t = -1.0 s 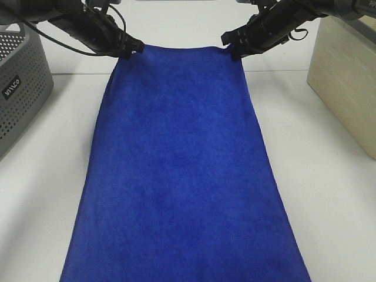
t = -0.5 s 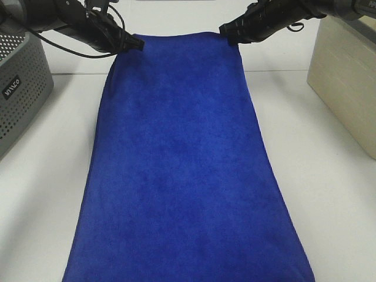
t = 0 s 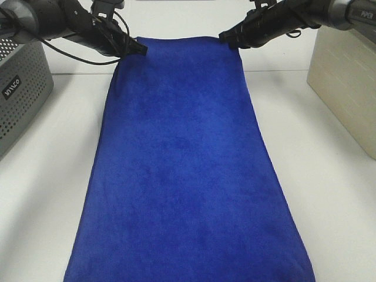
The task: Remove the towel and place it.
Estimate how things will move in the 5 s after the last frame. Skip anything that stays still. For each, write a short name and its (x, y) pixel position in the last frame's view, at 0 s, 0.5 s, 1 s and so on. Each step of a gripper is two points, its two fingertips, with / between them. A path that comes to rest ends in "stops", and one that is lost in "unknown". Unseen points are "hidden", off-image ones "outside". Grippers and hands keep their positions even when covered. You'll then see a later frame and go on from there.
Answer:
blue towel: (184, 172) (184, 177) (183, 182) (183, 185) stops
left gripper: (147, 48)/(145, 55) (148, 61)/(146, 67) (149, 74)/(146, 79) (147, 72)/(146, 79) (140, 68)/(129, 73) (135, 74)/(101, 69) outside outside outside outside outside
right gripper: (220, 37)/(230, 46) (219, 52)/(225, 59) (217, 67)/(220, 71) (218, 69)/(222, 77) (222, 65)/(234, 71) (227, 53)/(255, 52) outside outside outside outside outside

